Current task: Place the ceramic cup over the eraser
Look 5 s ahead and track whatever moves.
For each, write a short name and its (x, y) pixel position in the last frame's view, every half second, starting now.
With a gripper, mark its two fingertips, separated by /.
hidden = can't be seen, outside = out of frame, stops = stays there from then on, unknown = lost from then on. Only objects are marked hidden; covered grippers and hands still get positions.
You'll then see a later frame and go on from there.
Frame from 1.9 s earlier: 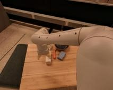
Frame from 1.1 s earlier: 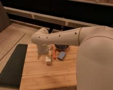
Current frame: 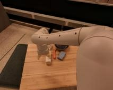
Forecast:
robot's right gripper: (39, 60)/(50, 58) (39, 59)/(50, 58) (43, 47)/(54, 46) (45, 44)/(56, 43) (52, 38)/(62, 38) (53, 38)/(62, 37) (52, 40)/(61, 38) (53, 39)/(62, 37) (50, 38)/(58, 36) (46, 38)/(53, 34) (44, 40)/(51, 36)

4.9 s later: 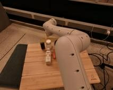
white ceramic cup: (49, 44) (49, 44) (49, 44) (49, 44) (49, 44) (49, 44) (50, 44) (50, 44) (48, 39) (45, 33) (37, 36)
robot's right gripper: (45, 39)/(52, 35) (45, 40)/(51, 35) (45, 40)/(52, 36) (46, 41)/(52, 37) (45, 42)/(52, 38) (45, 43)/(52, 39) (47, 44)/(53, 41) (50, 42)/(51, 42) (47, 37)/(48, 36) (44, 30)/(45, 29) (38, 34)/(38, 34)

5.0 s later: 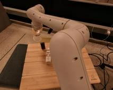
white ceramic cup: (37, 36) (39, 37) (42, 36) (44, 36) (43, 37) (42, 39) (42, 40) (42, 42) (43, 43) (44, 45) (44, 45)
robot's right gripper: (38, 34)/(38, 34) (39, 35)/(39, 35) (41, 34)/(42, 33) (44, 34)/(45, 33) (43, 34)/(43, 34) (41, 37)/(42, 36) (42, 38)/(42, 38) (42, 39)/(43, 39) (43, 42)/(44, 42) (43, 44)/(43, 43) (42, 44)/(44, 42)

